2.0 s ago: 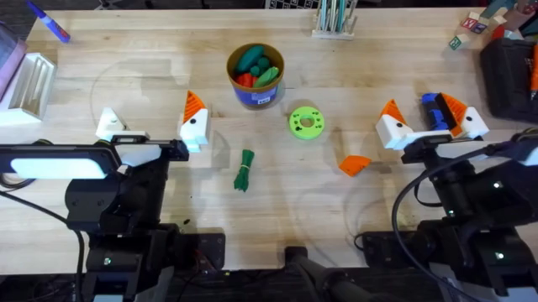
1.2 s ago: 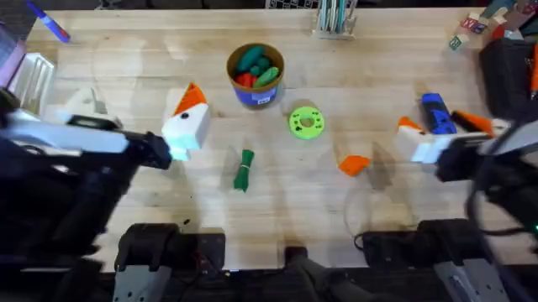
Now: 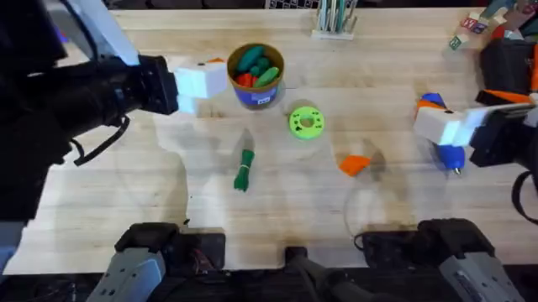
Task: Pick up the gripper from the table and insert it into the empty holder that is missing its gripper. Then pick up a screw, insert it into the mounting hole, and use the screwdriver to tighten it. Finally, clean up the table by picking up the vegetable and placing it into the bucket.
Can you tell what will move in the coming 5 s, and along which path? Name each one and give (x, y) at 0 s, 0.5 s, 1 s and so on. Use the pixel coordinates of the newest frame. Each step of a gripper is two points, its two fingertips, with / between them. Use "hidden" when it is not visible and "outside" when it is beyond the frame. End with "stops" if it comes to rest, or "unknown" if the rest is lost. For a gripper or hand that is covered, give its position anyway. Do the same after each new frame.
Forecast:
left gripper: (189, 74)/(225, 60) (198, 55)/(233, 36) (170, 62)/(235, 64) (146, 72)/(239, 92) (175, 97)/(251, 115) (180, 103)/(252, 118) (187, 107)/(257, 127) (201, 110)/(268, 141) (209, 112)/(273, 149) stops
right gripper: (419, 102)/(478, 93) (419, 102)/(478, 93) (419, 102)/(478, 93) (419, 102)/(478, 93) (419, 102)/(478, 93) (419, 102)/(478, 93) (414, 108)/(471, 99) (403, 125)/(454, 113) (374, 157)/(413, 138) (354, 170)/(381, 146) (348, 169)/(365, 152)

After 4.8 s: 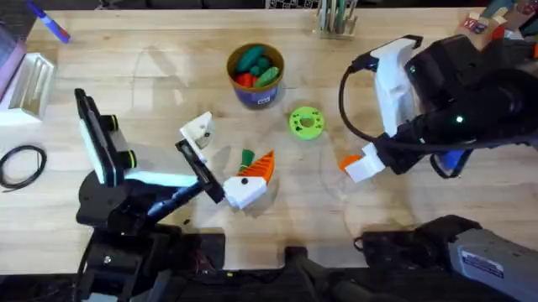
orange gripper finger piece: (354, 165) (353, 164) (314, 152) (275, 140) (241, 128) (236, 128) (233, 124) (223, 120) (215, 116) (212, 116) (208, 116)
left gripper: (209, 112)/(273, 150) (209, 112)/(273, 150) (212, 112)/(275, 154) (214, 113)/(276, 157) (216, 114)/(277, 160) (216, 114)/(277, 160) (214, 113)/(276, 158) (206, 110)/(271, 150) (198, 106)/(266, 143) (195, 106)/(264, 140) (192, 106)/(261, 138)
right gripper: (347, 170)/(371, 148) (350, 166)/(357, 159) (316, 151)/(324, 149) (282, 135)/(290, 139) (252, 121)/(260, 129) (248, 119)/(256, 128) (243, 116)/(251, 124) (230, 111)/(238, 120) (222, 108)/(228, 117) (219, 107)/(225, 116) (216, 106)/(223, 115)

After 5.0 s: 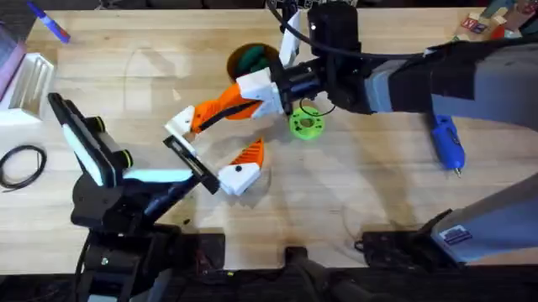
orange gripper finger piece: (208, 116) (207, 116) (206, 116) (205, 115) (205, 116) (215, 121) (220, 125) (221, 126) (218, 125) (218, 126) (219, 131)
left gripper: (192, 106)/(261, 138) (191, 107)/(260, 136) (190, 107)/(259, 133) (187, 106)/(258, 132) (188, 106)/(258, 132) (200, 110)/(266, 144) (207, 114)/(270, 151) (209, 115)/(271, 155) (207, 113)/(270, 155) (207, 113)/(269, 155) (210, 115)/(272, 159)
right gripper: (216, 106)/(223, 115) (215, 106)/(221, 115) (213, 106)/(219, 116) (210, 105)/(217, 115) (210, 105)/(216, 115) (221, 113)/(228, 123) (228, 120)/(235, 130) (229, 122)/(237, 132) (228, 122)/(234, 131) (227, 122)/(233, 132) (224, 130)/(231, 139)

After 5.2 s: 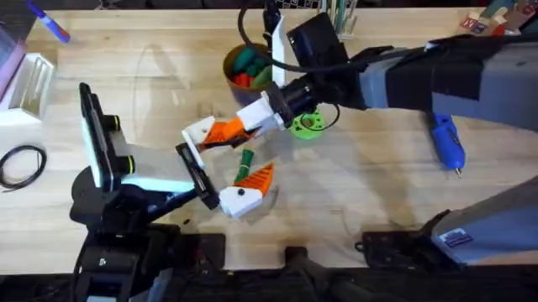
orange gripper finger piece: (220, 134) (221, 133) (221, 132) (220, 132) (249, 156) (252, 163) stops
left gripper: (213, 117)/(273, 162) (214, 117)/(274, 164) (215, 116)/(274, 165) (215, 116)/(274, 166) (275, 160)/(286, 216) (278, 169)/(285, 226) stops
right gripper: (223, 134)/(230, 143) (224, 132)/(232, 142) (219, 127)/(228, 137) (219, 127)/(227, 136) (211, 129)/(220, 136) (230, 125)/(251, 128) (292, 129)/(310, 119) (289, 134)/(307, 122) (293, 133)/(301, 127) stops

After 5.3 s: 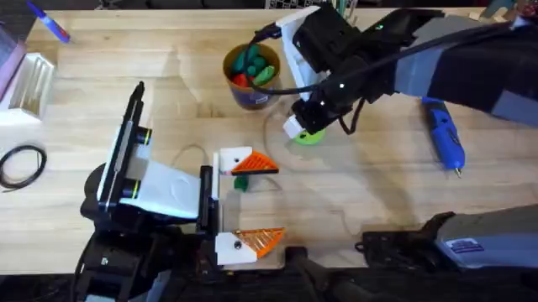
right gripper: (293, 135)/(303, 127) (294, 139)/(304, 131) (296, 136)/(300, 133) (295, 125)/(299, 122) (284, 113)/(289, 109) (249, 153)/(254, 150) (237, 162)/(243, 159) stops

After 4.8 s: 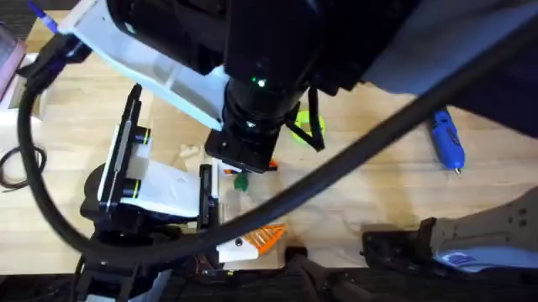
left gripper: (278, 168)/(285, 225) (278, 167)/(285, 224) (277, 166)/(284, 223) (277, 166)/(285, 224) (277, 167)/(285, 224) (277, 164)/(285, 221) (276, 160)/(286, 216) (274, 159)/(281, 194) (272, 158)/(275, 172) (271, 155)/(272, 157) (270, 152)/(271, 154)
right gripper: (235, 161)/(240, 158) (234, 161)/(239, 157) (233, 160)/(238, 156) (229, 163)/(240, 151) (225, 164)/(245, 139) (248, 147)/(266, 122) (289, 120)/(298, 105) (313, 149)/(316, 119) (336, 177)/(334, 134) (356, 165)/(366, 124) (364, 120)/(398, 97)

